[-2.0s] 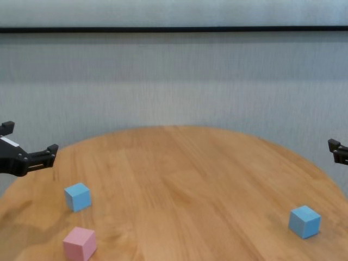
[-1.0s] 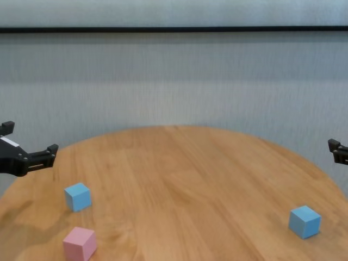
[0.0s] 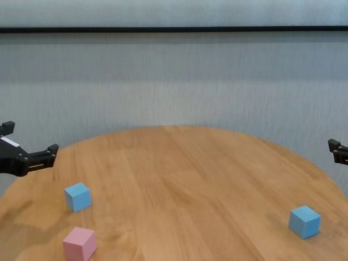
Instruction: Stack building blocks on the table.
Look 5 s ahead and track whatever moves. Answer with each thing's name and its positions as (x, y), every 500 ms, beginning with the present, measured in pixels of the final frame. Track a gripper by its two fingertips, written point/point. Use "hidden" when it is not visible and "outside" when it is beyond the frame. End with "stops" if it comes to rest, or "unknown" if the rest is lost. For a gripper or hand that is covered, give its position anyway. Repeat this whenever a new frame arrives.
robot's left gripper: (11, 122)/(52, 144) (11, 122)/(52, 144) (21, 129)/(62, 151) (37, 154)/(75, 175) (47, 182)/(82, 202) (48, 196)/(84, 215) (49, 202)/(87, 218) (52, 206)/(90, 223) (55, 209)/(92, 228) (58, 215)/(95, 234) (59, 218)/(96, 236)

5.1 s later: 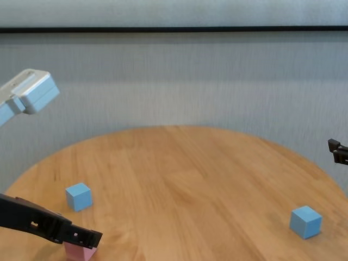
pink cube: (80, 245) (80, 245) (80, 245) (80, 245) (80, 245) (80, 245) (80, 245) (77, 242) (79, 233) (94, 213) (122, 213)
robot's left gripper: (59, 217)/(97, 235) (63, 217)/(100, 235) (63, 220)/(100, 236) (61, 222)/(99, 237) (59, 226)/(97, 242) (58, 230)/(95, 245) (61, 230)/(92, 244) (67, 232)/(87, 240) (72, 224)/(87, 231) (93, 200)/(107, 207) (125, 187)/(138, 195)

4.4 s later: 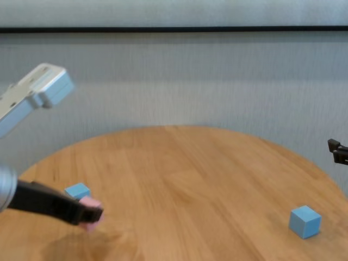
pink cube: (89, 214) (116, 213) (144, 212) (166, 212) (168, 217) (168, 220) (167, 223) stops
robot's left gripper: (87, 205)/(101, 212) (120, 187)/(133, 196) (146, 190)/(157, 199) (163, 201)/(174, 212) (166, 207)/(177, 217) (164, 205)/(179, 219) (164, 191)/(189, 211) (132, 129)/(165, 142) (60, 94)/(100, 102) (50, 92)/(92, 100) (54, 93)/(95, 101)

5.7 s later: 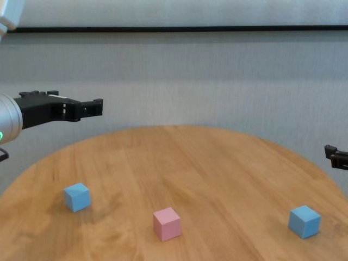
robot's right gripper: (323, 153)/outside (301, 179)/(338, 169) (284, 203)/(319, 189) (281, 213)/(315, 197) (283, 223)/(317, 207) (281, 224)/(316, 208) (280, 224)/(315, 210) (280, 224)/(315, 210) (281, 223)/(316, 210) (282, 223)/(314, 210) (287, 221)/(309, 213)

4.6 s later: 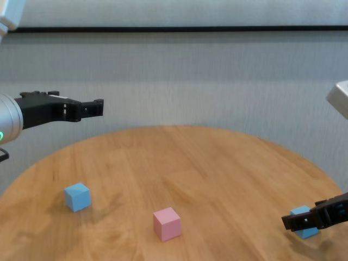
blue cube: (304, 222) (304, 222) (300, 217) (264, 198) (215, 185) (190, 197) (175, 208) (170, 213) (168, 211) (167, 206) (165, 204)
robot's right gripper: (283, 222)/(313, 211) (288, 220)/(308, 213) (287, 214)/(300, 209) (250, 191)/(262, 183) (203, 186)/(215, 177) (175, 194)/(188, 186) (163, 209)/(176, 199) (157, 213)/(170, 204) (156, 211)/(170, 202) (154, 205)/(168, 197) (152, 200)/(166, 193)

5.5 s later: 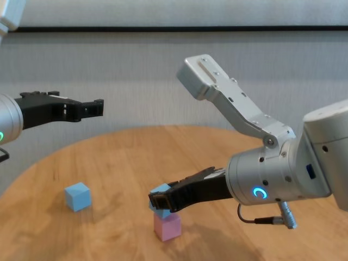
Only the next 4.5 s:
blue cube: (164, 201) (166, 203) (166, 205) (165, 207) stops
robot's left gripper: (56, 95)/(97, 102) (56, 94)/(97, 102) (56, 94)/(97, 102) (56, 94)/(97, 102) (56, 94)/(97, 102) (56, 94)/(97, 102) (56, 94)/(97, 102) (56, 94)/(97, 102) (56, 95)/(97, 102) (62, 109)/(101, 120)
robot's right gripper: (151, 200)/(166, 193) (153, 202)/(167, 195) (153, 204)/(167, 197) (152, 206)/(166, 199) (151, 206)/(166, 199) (146, 209)/(170, 197) (137, 197)/(172, 181) (161, 149)/(199, 135) (218, 113)/(255, 96) (230, 107)/(267, 88)

